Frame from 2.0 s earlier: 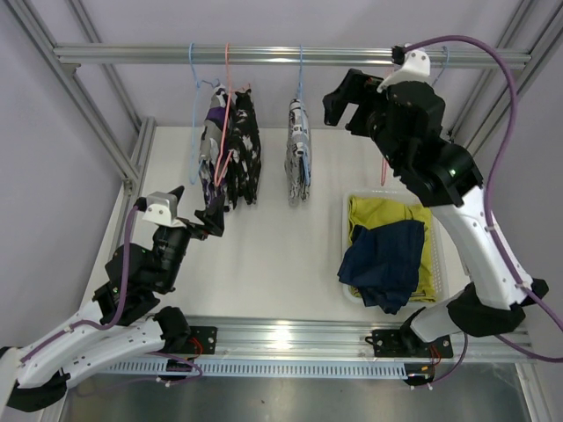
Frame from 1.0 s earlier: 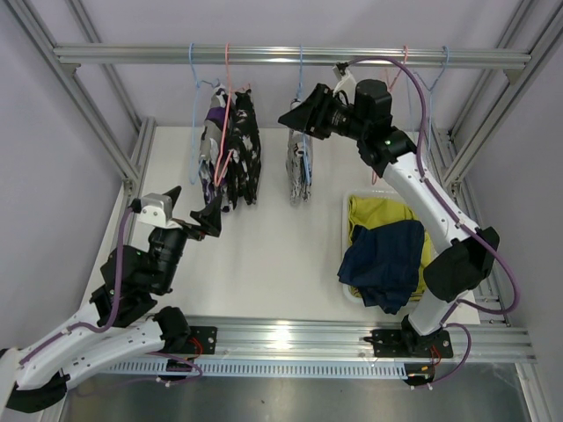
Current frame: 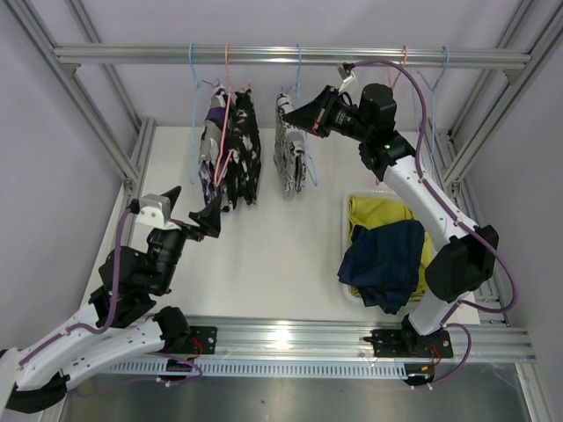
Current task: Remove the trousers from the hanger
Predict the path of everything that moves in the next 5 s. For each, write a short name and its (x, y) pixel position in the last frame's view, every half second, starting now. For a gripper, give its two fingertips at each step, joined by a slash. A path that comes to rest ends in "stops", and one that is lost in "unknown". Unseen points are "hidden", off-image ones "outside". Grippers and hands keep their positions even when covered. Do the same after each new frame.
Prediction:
newspaper-print trousers: (289, 146) (294, 142) (293, 131) (292, 147) (290, 162) (286, 176) (278, 187) (269, 198) (267, 199) (265, 199) (248, 208)
light blue hanger: (300, 120) (304, 114) (308, 109) (299, 129) (291, 149) (283, 167) (277, 181) (271, 194) (268, 202) (265, 210) (269, 220)
robot's left gripper: (181, 186)/(219, 194) (183, 186)/(220, 194) (184, 186)/(221, 195) (212, 191)/(247, 207) (228, 191)/(263, 208) (234, 190)/(268, 210) (238, 190)/(272, 211) (237, 190)/(272, 211) (241, 192)/(271, 211) (259, 203)/(259, 203) (240, 202)/(240, 202)
robot's right gripper: (284, 118)/(284, 118) (287, 110)/(287, 110) (289, 104)/(289, 104) (293, 131)/(293, 131) (278, 152)/(278, 152) (266, 149)/(266, 149) (253, 160)/(253, 160) (251, 181)/(251, 181) (245, 191)/(245, 191) (242, 201)/(242, 201) (259, 212)/(259, 212)

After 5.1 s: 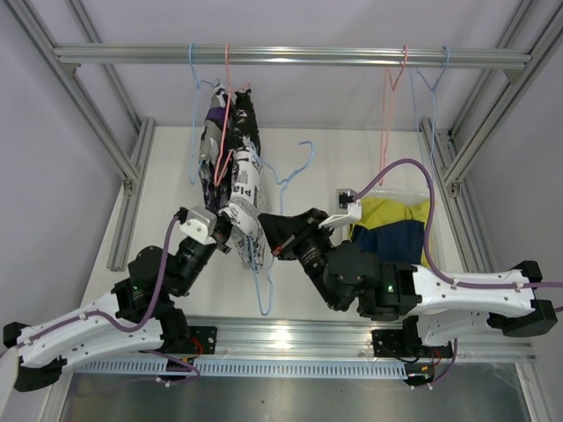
newspaper-print trousers: (245, 209) (238, 221) (238, 225) (262, 251) (246, 253) (229, 241) (238, 238) (271, 242) (314, 235) (359, 248) (390, 254)
light blue hanger: (270, 222) (276, 229) (272, 231) (283, 236) (301, 251) (309, 255) (314, 247) (350, 215) (386, 200) (414, 192) (453, 192)
robot's left gripper: (236, 201)/(236, 201) (227, 203)/(227, 203) (232, 209)/(232, 209) (252, 233)/(252, 233) (230, 236)/(230, 236) (216, 221)/(216, 221) (231, 217)/(231, 217) (265, 215)/(265, 215) (317, 204)/(317, 204) (384, 210)/(384, 210) (420, 198)/(428, 206)
robot's right gripper: (262, 213)/(262, 213) (280, 229)/(280, 229) (284, 243)/(284, 243) (298, 246)/(298, 246) (306, 247)/(306, 247) (307, 246)/(307, 246) (315, 242)/(315, 242) (352, 204)/(352, 204) (385, 191)/(385, 191) (413, 183)/(413, 183) (439, 184)/(439, 184)

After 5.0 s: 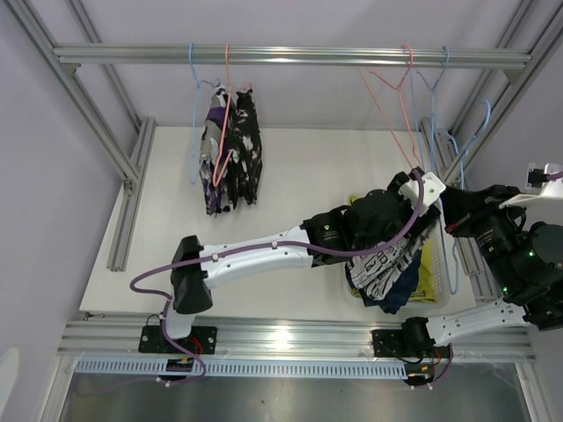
newspaper-print trousers: (392, 255) (408, 263) (404, 258) stops
light blue hanger: (457, 192) (478, 189) (476, 189) (480, 189) (438, 174) (402, 154) (368, 132) (346, 116) stops
robot's left gripper: (417, 194)/(434, 212) (415, 213)/(440, 243) (379, 248)/(404, 270) (375, 243)/(403, 264) (352, 196)/(385, 224) (259, 180)/(295, 198) (218, 176)/(256, 187) (218, 176)/(254, 186) stops
robot's right gripper: (440, 184)/(440, 184) (470, 181)/(470, 181) (465, 184)/(465, 184) (470, 181)/(470, 181) (428, 169)/(428, 169) (359, 149)/(359, 149) (337, 126)/(337, 126) (333, 116)/(333, 116) (343, 110)/(343, 110) (341, 118)/(341, 118) (336, 150)/(358, 153)

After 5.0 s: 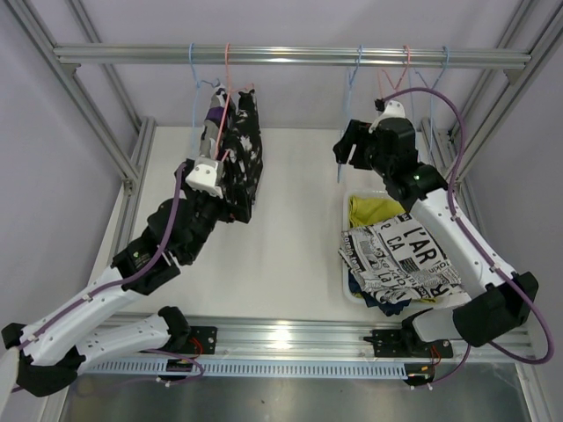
robot's left gripper: (215, 176)/(252, 186) (200, 174)/(238, 182) (167, 175)/(205, 178) (142, 178)/(180, 173) (141, 178)/(179, 172) (142, 178)/(180, 173) stops
robot's right gripper: (335, 147)/(357, 150) (345, 174)/(370, 175) (320, 167)/(348, 164) (239, 149)/(265, 144) (219, 133)/(240, 132) (211, 124)/(224, 125) (217, 115)/(224, 117) (213, 116)/(217, 118) stops

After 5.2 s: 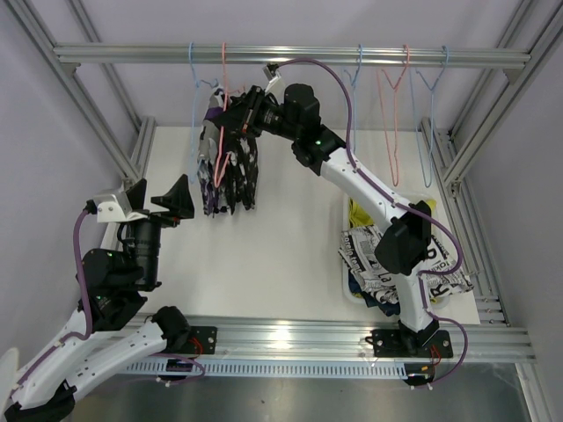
black trousers with white blotches: (239, 154) (240, 154) (243, 153) (256, 143) (274, 132) (278, 162) (283, 209) (271, 262) stops
pink hanger: (227, 121) (228, 122) (232, 118) (246, 105) (260, 100) (269, 131) (274, 184) (260, 273) stops
robot's left gripper: (146, 178)/(184, 174) (147, 178)/(185, 174) (148, 178)/(186, 174) (148, 178)/(186, 174) (157, 176)/(195, 176) (203, 182)/(239, 202) (223, 187)/(257, 210) (226, 190)/(260, 213) (180, 180)/(221, 189) (153, 179)/(194, 179) (140, 180)/(181, 177)
robot's right gripper: (215, 118)/(217, 119) (216, 118)/(217, 119) (221, 118)/(222, 118) (243, 94)/(244, 94) (248, 101)/(249, 102) (271, 122)/(273, 123) (273, 129)/(273, 129) (276, 162)/(277, 162) (290, 226)/(305, 220) (275, 291)/(291, 278) (238, 313)/(254, 297)

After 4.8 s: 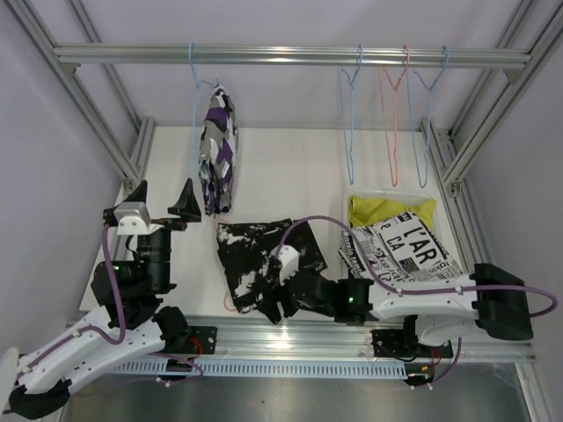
light blue hanger: (350, 113) (353, 113) (352, 113) (355, 113) (355, 113) (350, 113) (354, 113) (351, 113) (355, 112) (366, 109) (357, 109)
black trousers with white blotches: (270, 263) (270, 263) (270, 263) (270, 263) (270, 263) (273, 261) (262, 246) (274, 222) (312, 216) (375, 229) (384, 236)
robot's left gripper: (147, 179)/(188, 178) (142, 181)/(183, 178) (142, 181)/(183, 178) (141, 181)/(182, 178) (143, 182)/(184, 179) (147, 182)/(188, 180) (147, 182)/(188, 180) (147, 182)/(188, 180) (149, 182)/(189, 181) (157, 181)/(198, 181) (163, 180)/(203, 181)
robot's right gripper: (259, 307)/(275, 292) (230, 315)/(247, 296) (231, 306)/(250, 287) (233, 296)/(251, 280) (234, 296)/(249, 282) (244, 288)/(248, 284) (260, 239)/(266, 236) (276, 209)/(281, 207) (339, 199)/(344, 198) (403, 224)/(408, 224) (419, 236)/(424, 237)

